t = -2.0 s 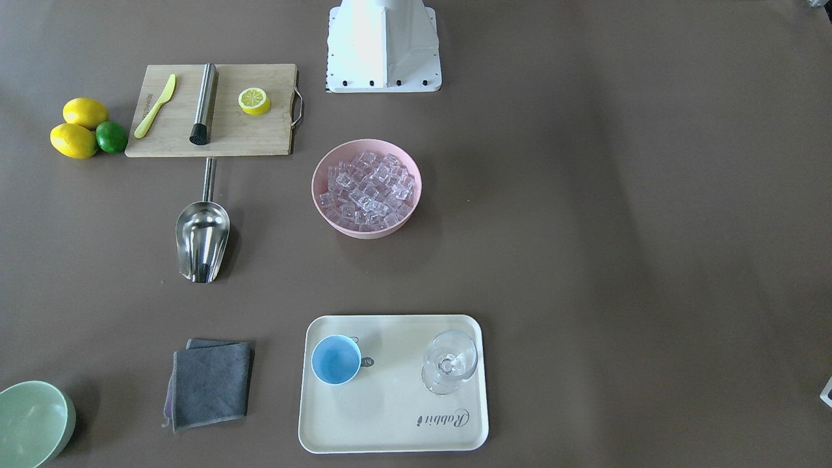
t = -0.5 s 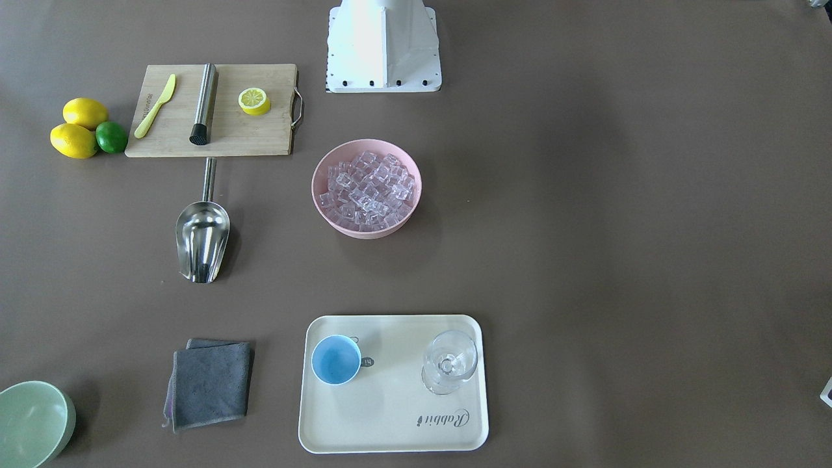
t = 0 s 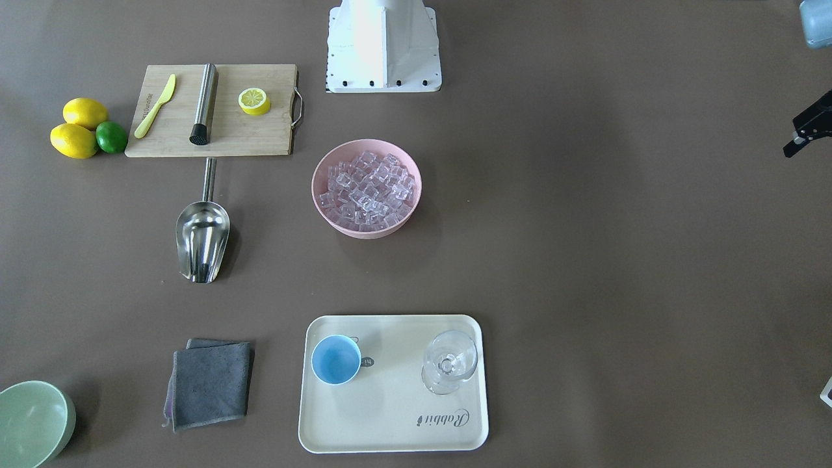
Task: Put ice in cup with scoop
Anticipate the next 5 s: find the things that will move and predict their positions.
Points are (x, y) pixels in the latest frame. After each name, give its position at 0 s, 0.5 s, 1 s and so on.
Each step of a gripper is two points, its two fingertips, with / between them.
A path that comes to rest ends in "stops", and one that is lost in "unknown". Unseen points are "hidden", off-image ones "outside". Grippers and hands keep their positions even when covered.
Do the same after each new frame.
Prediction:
robot's left gripper: outside/(792, 150) (787, 187)/(741, 161) (736, 205)/(695, 170) (633, 216)/(604, 174) (569, 209)/(548, 166) (501, 201)/(486, 161) (471, 195)/(459, 156) (449, 191)/(440, 153) (444, 192)/(434, 154) (444, 197)/(434, 160) (437, 191)/(427, 154)
robot's right gripper: outside (46, 173)/outside (167, 176)/(116, 180) (216, 170)/(169, 172) (223, 172)/(177, 173) (226, 172)/(182, 173) (229, 177)/(190, 178) (231, 181)/(194, 182) (230, 179)/(194, 179) (230, 180)/(197, 179) (220, 178)/(210, 178)

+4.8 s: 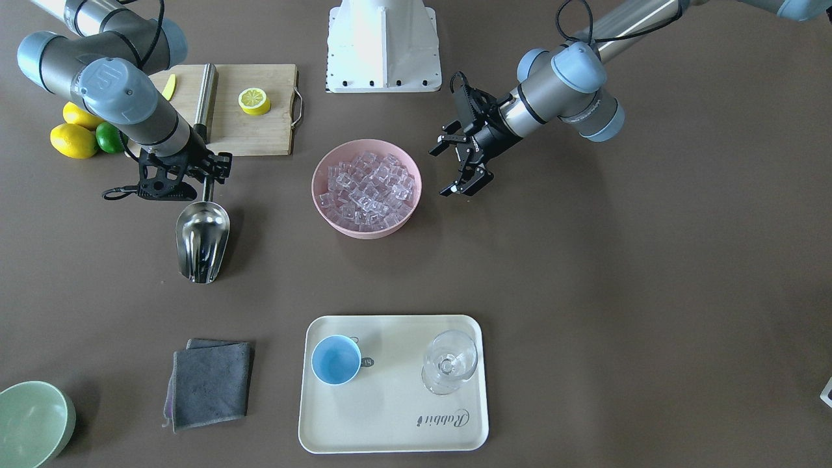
metal ice scoop: (204, 231) (202, 228) (191, 216) (179, 204) (168, 192) (158, 180) (163, 169) (208, 151) (265, 130) (286, 125) (294, 125)
robot's left gripper: (442, 197)/(432, 159) (435, 189)/(426, 151) (438, 192)/(427, 156) (445, 197)/(433, 161) (443, 202)/(432, 166) (433, 214)/(423, 178) (432, 217)/(423, 179) (431, 207)/(423, 169) stops
robot's right gripper: (226, 180)/(202, 179) (220, 176)/(210, 176) (204, 156)/(193, 157) (140, 156)/(127, 161) (132, 148)/(121, 156) (108, 132)/(97, 140) (98, 127)/(87, 135) (149, 95)/(139, 104) (206, 72)/(198, 81) (241, 78)/(234, 87) (245, 78)/(239, 87)

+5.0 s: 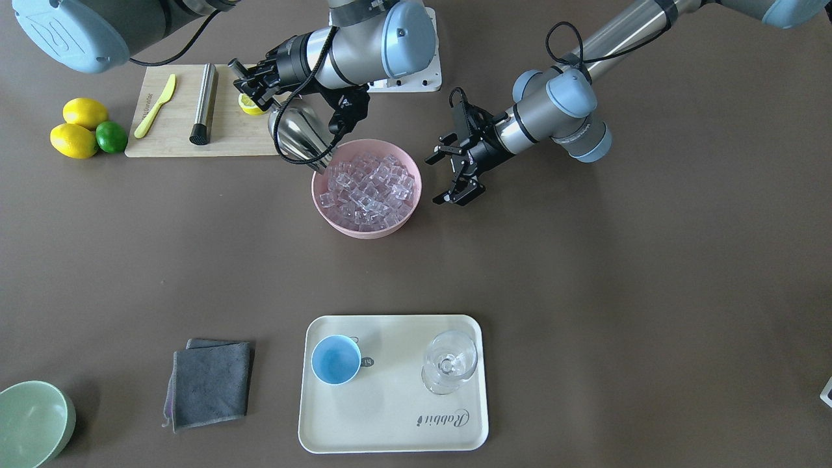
metal ice scoop: (294, 125) (301, 132) (308, 139) (315, 147) (325, 159) (327, 165) (327, 169) (326, 172) (330, 173) (335, 173) (340, 171)
robot's right gripper: (245, 78)/(239, 87) (252, 77)/(246, 86) (259, 85)/(253, 94) (269, 102)/(263, 111) (278, 119)/(272, 127) (280, 132)/(275, 140) (271, 135)/(266, 143) (268, 143)/(264, 151) (275, 149)/(271, 157) (278, 155)/(274, 164) (280, 157)/(277, 165)

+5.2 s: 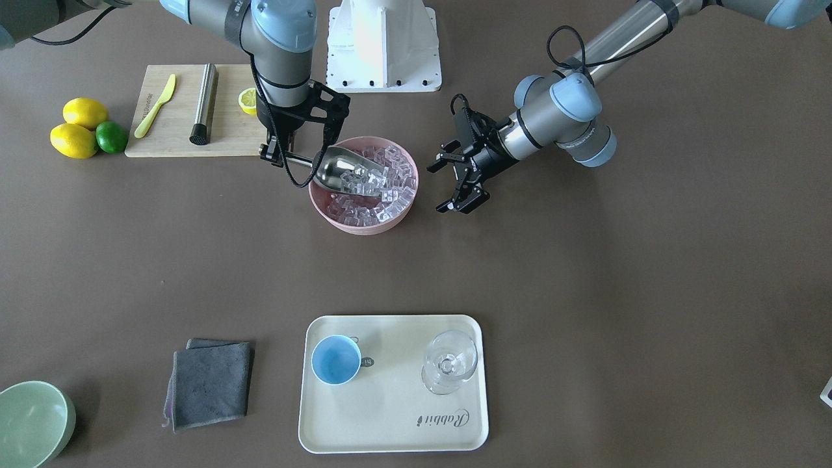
metal ice scoop: (342, 170) (343, 163) (345, 154) (346, 147) (345, 145) (333, 158) (312, 181) (283, 208) (255, 235) (254, 252) (262, 268)
portion of clear ice cubes: (369, 179) (369, 172) (369, 163) (368, 156) (365, 154) (351, 168) (326, 193) (293, 225) (261, 256) (261, 274) (268, 290)
robot's right gripper: (282, 156)/(279, 165) (285, 156)/(282, 165) (287, 149)/(284, 158) (291, 139)/(288, 148) (288, 139)/(285, 148) (283, 137)/(278, 147) (264, 151)/(256, 159) (243, 173)/(231, 178) (250, 172)/(238, 176) (248, 175)/(236, 179) (256, 204)/(243, 208)

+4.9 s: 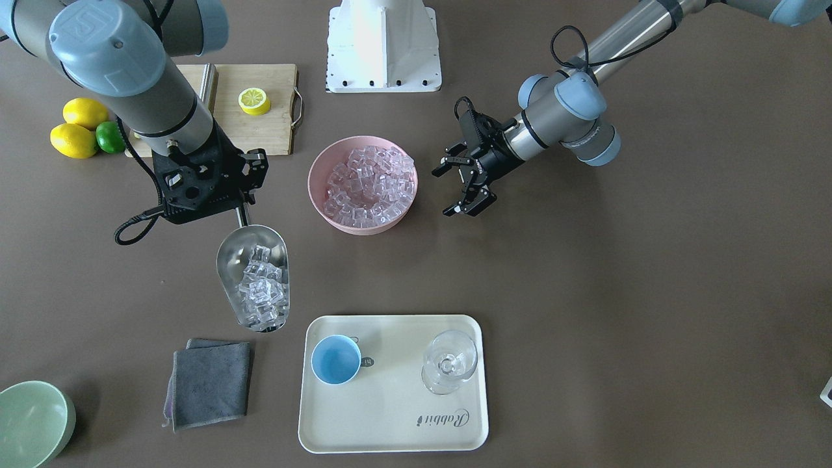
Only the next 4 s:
metal ice scoop: (254, 266) (298, 276) (336, 285) (333, 283) (329, 282) (330, 278) stops
portion of clear ice cubes: (260, 289) (303, 296) (339, 303) (334, 304) (330, 304) (333, 317) (335, 330) (336, 344) (336, 358)
robot's left gripper: (446, 216)/(434, 180) (447, 217)/(436, 180) (447, 217)/(436, 180) (448, 219)/(436, 183) (448, 220)/(435, 184) (449, 219)/(437, 183) (471, 203)/(456, 167) (500, 195)/(482, 159) (551, 185)/(529, 147)
robot's right gripper: (252, 199)/(239, 203) (292, 214)/(279, 216) (343, 208)/(330, 210) (346, 207)/(333, 208) (338, 205)/(325, 204) stops

